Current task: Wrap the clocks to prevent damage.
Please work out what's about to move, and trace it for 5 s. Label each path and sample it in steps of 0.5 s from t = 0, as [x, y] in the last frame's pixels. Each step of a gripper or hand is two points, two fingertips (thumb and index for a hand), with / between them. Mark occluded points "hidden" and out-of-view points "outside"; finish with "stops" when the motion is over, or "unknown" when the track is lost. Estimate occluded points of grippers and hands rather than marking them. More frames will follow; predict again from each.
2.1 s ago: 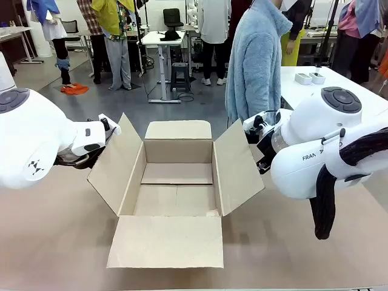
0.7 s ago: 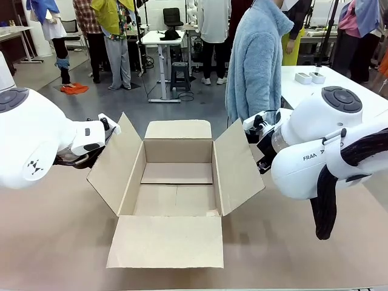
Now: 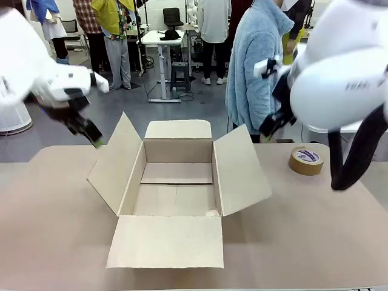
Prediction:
small white clock: hidden hidden hidden hidden hidden [304, 79] [304, 79] hidden hidden hidden [312, 78]
small white clock: hidden [317, 78] hidden hidden hidden [317, 78] hidden hidden hidden hidden [339, 93]
hand on the left: [276, 145]/[272, 152] [276, 144]/[273, 151] outside outside outside [321, 78]/[326, 79] [331, 75]/[337, 74] [342, 82]/[348, 82] [352, 92]/[358, 93] [350, 89]/[356, 89] [319, 85]/[322, 87]
hand on the right: outside outside outside outside outside [297, 79]/[301, 76] [298, 80]/[302, 76] outside outside outside [307, 77]/[315, 73]
robot's left gripper: [97, 141]/[77, 129] [71, 87]/[49, 72] [76, 99]/[54, 85] [68, 90]/[65, 81] [39, 92]/[47, 87] [24, 93]/[34, 89] [25, 95]/[35, 90] [31, 97]/[35, 95] [31, 98]/[33, 96] stops
robot's right gripper: [290, 119]/[266, 134] [305, 81]/[276, 98] [300, 84]/[273, 101] [285, 83]/[279, 101] [317, 88]/[321, 99] [332, 90]/[337, 99] [334, 92]/[339, 100] [331, 97]/[332, 101] [329, 101]/[330, 102] stops

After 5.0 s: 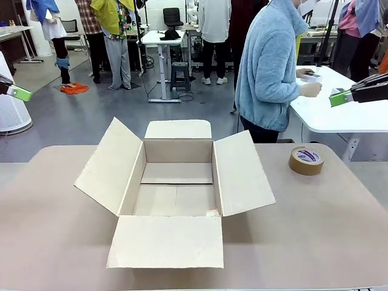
small white clock: [339, 93] [335, 95] [331, 97] hidden hidden hidden hidden hidden hidden hidden hidden
robot's left gripper: [31, 98]/[31, 98] [66, 100]/[66, 100] [113, 138]/[113, 138] [109, 152]/[109, 152] [108, 154]/[108, 154] [106, 169]/[106, 169] [107, 178]/[107, 178] stops
robot's right gripper: [330, 103]/[330, 103] [284, 112]/[284, 112] [239, 142]/[239, 142] [241, 152]/[241, 152] [245, 157]/[245, 157] [247, 176]/[247, 176] [246, 183]/[246, 183] [245, 189]/[244, 189] stops

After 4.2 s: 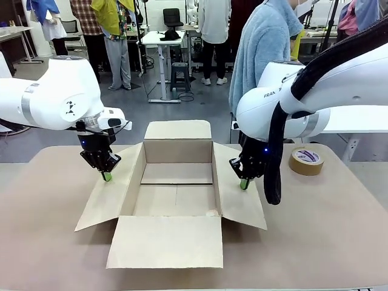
hand on the left: outside outside outside [340, 107]/[348, 107] [354, 107]/[362, 109] [368, 107]/[376, 110] outside outside outside [333, 109]/[334, 113] [335, 109]/[336, 113]

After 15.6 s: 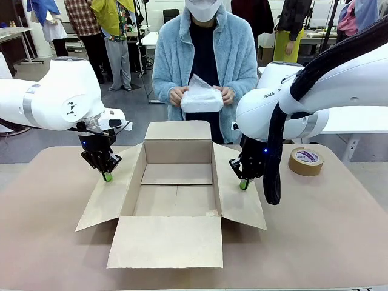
bubble wrap bundle: [201, 98] [184, 104] [173, 172] [176, 187] stops
hand on the left: [188, 89]/[184, 97] [171, 90]/[165, 100] [161, 153]/[149, 165] [164, 165]/[152, 178] [149, 128]/[147, 134] [142, 141]/[140, 146] [142, 142]/[140, 147] outside outside outside outside
hand on the right: [213, 87]/[220, 95] [204, 92]/[209, 101] [190, 150]/[198, 165] [186, 158]/[194, 169] [225, 142]/[229, 147] [224, 145]/[228, 149] [227, 145]/[230, 149] outside outside outside outside
robot's left gripper: [108, 179]/[108, 179] [108, 179]/[108, 179] [108, 179]/[108, 179] [108, 179]/[108, 179] [108, 179]/[108, 179] [108, 179]/[108, 179] [108, 179]/[108, 179] [75, 157]/[75, 157] [52, 148]/[52, 148] [62, 153]/[62, 153] [38, 147]/[38, 147]
robot's right gripper: [244, 187]/[244, 187] [244, 187]/[244, 187] [244, 187]/[244, 187] [244, 187]/[244, 187] [244, 187]/[244, 187] [244, 187]/[244, 187] [244, 187]/[244, 187] [275, 164]/[275, 164] [307, 155]/[307, 155] [295, 158]/[295, 158] [338, 169]/[339, 169]

